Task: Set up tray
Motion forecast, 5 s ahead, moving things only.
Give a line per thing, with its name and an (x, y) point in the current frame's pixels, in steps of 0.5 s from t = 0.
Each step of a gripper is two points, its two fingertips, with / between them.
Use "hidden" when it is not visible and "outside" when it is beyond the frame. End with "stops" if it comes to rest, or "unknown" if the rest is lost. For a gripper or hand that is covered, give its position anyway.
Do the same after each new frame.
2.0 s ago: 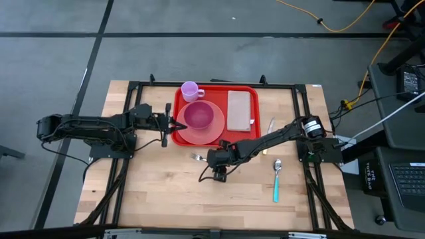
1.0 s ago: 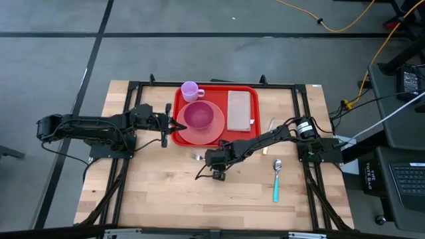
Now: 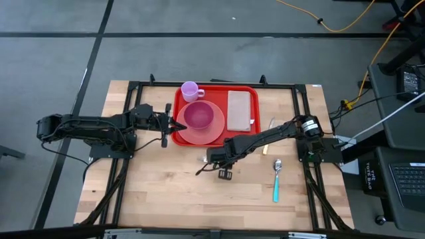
fork with orange handle: (217, 161) (220, 155) (226, 135) (230, 123) (233, 113) (233, 106) (233, 103) (237, 105) (239, 107) (238, 108) (237, 109)
robot's left gripper: (187, 128)/(187, 128) (187, 128)/(187, 128) (187, 128)/(187, 128) (187, 124)/(187, 124) (184, 105)/(184, 106) stops
robot's right gripper: (223, 164)/(224, 162) (225, 157)/(225, 155) (229, 139)/(230, 137) (231, 129)/(232, 127) (234, 112)/(235, 110) (236, 107)/(238, 106) (233, 109)/(236, 108) (235, 110)/(238, 110) (239, 113)/(241, 113) stops

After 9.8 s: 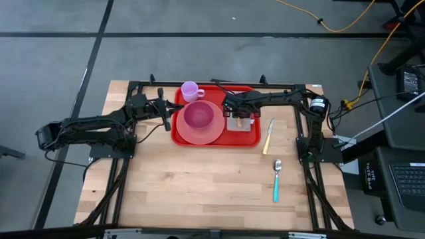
robot's right gripper: (237, 115)/(241, 115) (237, 115)/(241, 115) (236, 115)/(242, 115) (237, 113)/(244, 112) (243, 120)/(249, 116) (247, 146)/(253, 143) (254, 165)/(260, 163) (268, 185)/(273, 184) (279, 189)/(284, 188) (278, 184)/(283, 183) (275, 184)/(286, 183)

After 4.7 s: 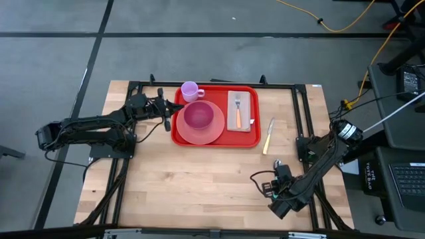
spoon with teal handle: (276, 181) (276, 181) (276, 181) (276, 181) (276, 181) (274, 179) (270, 170) (263, 161) (251, 155) (237, 145) (234, 134)
robot's right gripper: (278, 184)/(285, 182) (272, 186)/(283, 185) (271, 183)/(280, 183) (270, 185)/(279, 184) (272, 185)/(277, 184) (272, 184)/(275, 184) (271, 176)/(274, 175) (260, 165)/(263, 164) (251, 160)/(253, 158) (236, 147)/(237, 146) (232, 138)/(234, 136)

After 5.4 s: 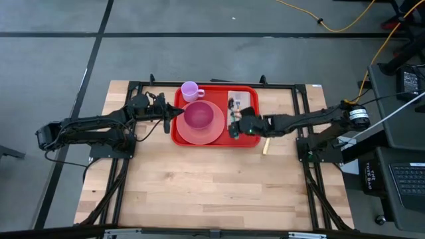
spoon with teal handle: (234, 119) (233, 113) (231, 108) stops
robot's right gripper: (232, 124)/(234, 123) (233, 112)/(235, 112) stops

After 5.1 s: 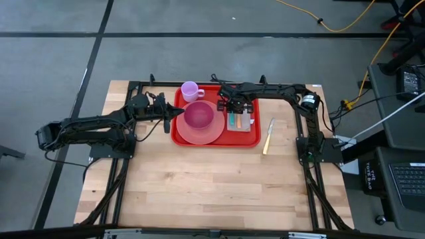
robot's left gripper: (184, 111)/(184, 111) (184, 111)/(184, 111) (184, 111)/(184, 111) (184, 111)/(184, 111) (184, 111)/(184, 111) (184, 111)/(184, 111) (184, 111)/(184, 111) (185, 112)/(185, 112) (184, 119)/(184, 119) (180, 122)/(179, 122) (177, 124)/(177, 124)
robot's right gripper: (230, 112)/(233, 113) (229, 112)/(234, 113) (230, 111)/(236, 111) (233, 104)/(239, 101) (248, 123)/(254, 121) (256, 136)/(262, 135) (262, 137)/(269, 136) (266, 144)/(273, 144) (266, 139)/(272, 140) stops

